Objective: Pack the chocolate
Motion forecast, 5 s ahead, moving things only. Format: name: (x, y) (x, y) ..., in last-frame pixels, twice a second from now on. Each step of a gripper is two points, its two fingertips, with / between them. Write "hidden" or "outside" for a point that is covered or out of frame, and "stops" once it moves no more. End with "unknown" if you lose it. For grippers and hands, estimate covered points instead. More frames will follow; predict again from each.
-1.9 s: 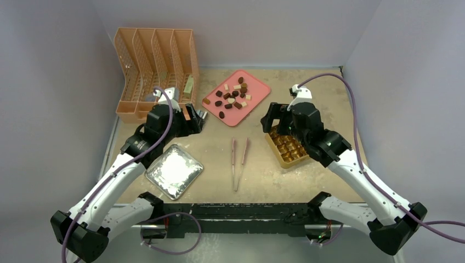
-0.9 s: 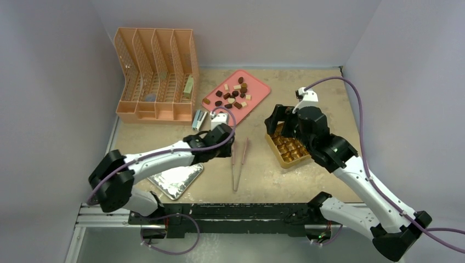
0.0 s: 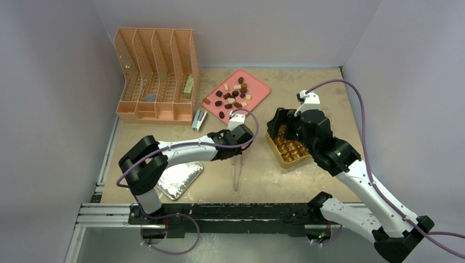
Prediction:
pink-tipped metal tongs: (238, 163) (238, 163) (235, 161) (230, 155) (230, 155) (228, 154) (227, 154) (227, 155) (230, 149) (239, 139) (242, 143)
robot's left gripper: (234, 146)/(234, 146) (230, 144)/(237, 145) (233, 148)/(233, 148) (224, 141)/(234, 143) (227, 147)/(238, 149) (222, 154)/(233, 155) (223, 156)/(233, 157) (224, 158)/(232, 159) (226, 153)/(233, 153) (235, 142)/(241, 143) (241, 146)/(247, 148)
robot's right gripper: (269, 123)/(291, 122) (273, 124)/(295, 124) (274, 124)/(297, 124) (277, 124)/(300, 124) (279, 123)/(302, 123) (279, 123)/(302, 123) (279, 123)/(302, 123) (279, 124)/(302, 124) (274, 124)/(296, 125) (266, 124)/(267, 124) (246, 123)/(246, 123)

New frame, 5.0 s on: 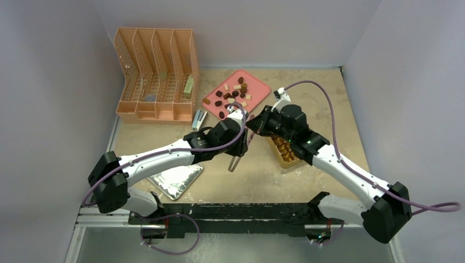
pink-tipped metal tongs: (242, 143) (241, 142) (236, 139) (225, 122) (221, 112) (221, 111) (221, 114) (221, 114) (223, 113) (219, 112) (219, 109)
robot's left gripper: (241, 146)/(247, 148) (239, 143)/(245, 145) (235, 141)/(241, 143) (219, 129)/(226, 130) (213, 121)/(220, 122) (214, 122)/(220, 123) (215, 125)/(220, 125) (217, 125)/(221, 125) (221, 120)/(225, 120) (213, 122)/(219, 122) (213, 116)/(220, 117)
robot's right gripper: (246, 123)/(247, 123) (246, 131)/(247, 131) (249, 130)/(253, 130) (264, 123)/(279, 123) (268, 125)/(287, 125) (269, 126)/(287, 126) (269, 126)/(287, 126) (269, 127)/(287, 126) (271, 124)/(290, 123) stops

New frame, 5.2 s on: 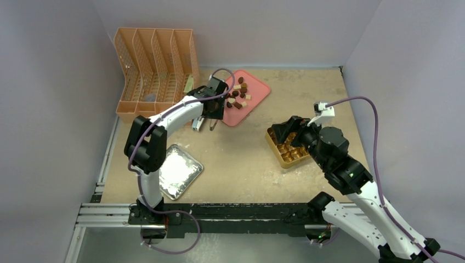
pink-tipped metal tongs: (219, 108) (221, 111) (222, 111) (223, 112) (224, 113) (227, 115) (245, 125) (257, 131) (260, 139) (259, 139) (249, 129)
dark oval chocolate: hidden hidden hidden hidden hidden (234, 103) (255, 113) (269, 119) (272, 129) stops
robot's left gripper: (213, 117)/(219, 118) (218, 120)/(224, 121) (217, 120)/(223, 120) (218, 121)/(223, 121) (219, 121)/(223, 122) (220, 119)/(224, 120) (246, 130)/(250, 131) (257, 134)/(260, 135) (256, 143)/(261, 144) (255, 143)/(260, 144) (247, 134)/(254, 136)

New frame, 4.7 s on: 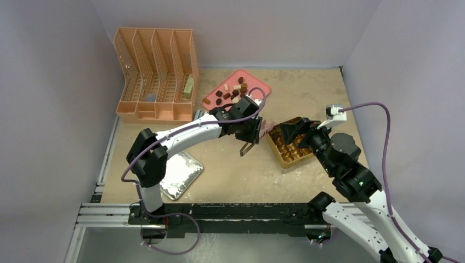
pink-tipped metal tongs: (257, 138) (242, 121) (232, 113) (230, 115) (229, 117) (229, 114) (229, 114) (227, 116) (225, 116) (225, 115) (228, 119)
robot's left gripper: (252, 141)/(258, 143) (240, 127)/(246, 128) (227, 119)/(233, 119) (225, 123)/(231, 124) (225, 124)/(231, 125) (224, 121)/(230, 122) (225, 121)/(230, 122) (225, 121)/(229, 121) (220, 121)/(226, 121) (219, 119)/(226, 119) (219, 123)/(225, 124)
robot's right gripper: (281, 123)/(300, 123) (281, 123)/(300, 123) (282, 123)/(301, 123) (281, 123)/(300, 123) (281, 123)/(300, 123) (281, 123)/(300, 123) (280, 123)/(300, 123) (280, 123)/(300, 123) (280, 123)/(300, 123) (280, 123)/(300, 123) (273, 122)/(290, 121)

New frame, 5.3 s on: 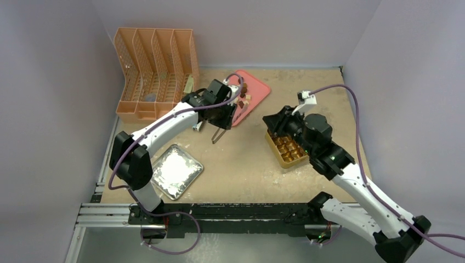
pink-tipped metal tongs: (230, 123) (235, 131) (235, 123) (230, 115) (226, 107) (221, 103) (220, 104) (220, 103) (220, 103) (218, 103) (226, 108)
robot's left gripper: (224, 126)/(231, 128) (232, 131)/(238, 134) (235, 125)/(241, 128) (222, 113)/(228, 115) (219, 110)/(226, 111) (213, 109)/(220, 110) (211, 111)/(218, 111) (210, 109)/(217, 109) (212, 111)/(219, 111) (213, 110)/(217, 110) (218, 108)/(222, 108)
robot's right gripper: (264, 117)/(269, 116) (244, 115)/(248, 115) (239, 115)/(243, 115) (254, 106)/(271, 105) (269, 115)/(289, 114) (271, 115)/(292, 114) stops

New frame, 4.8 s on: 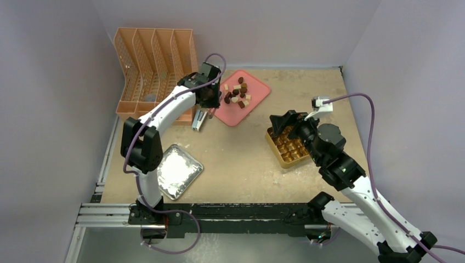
pink-tipped metal tongs: (217, 102) (237, 115) (257, 125) (261, 129) (264, 133) (253, 123) (236, 110) (218, 98) (209, 96) (210, 98) (215, 101)
dark round chocolate: hidden (246, 103) (271, 115) (275, 120) (278, 126) (278, 128) stops
robot's left gripper: (214, 107)/(218, 107) (234, 117)/(238, 118) (255, 127)/(258, 128) (262, 134)/(266, 136) (262, 137)/(267, 139) (257, 132)/(263, 135) (239, 116)/(245, 117) (207, 103)/(213, 102) (203, 108)/(209, 108) (204, 110)/(210, 109) (210, 109)/(217, 109)
robot's right gripper: (272, 115)/(293, 114) (276, 117)/(297, 116) (281, 117)/(302, 116) stops

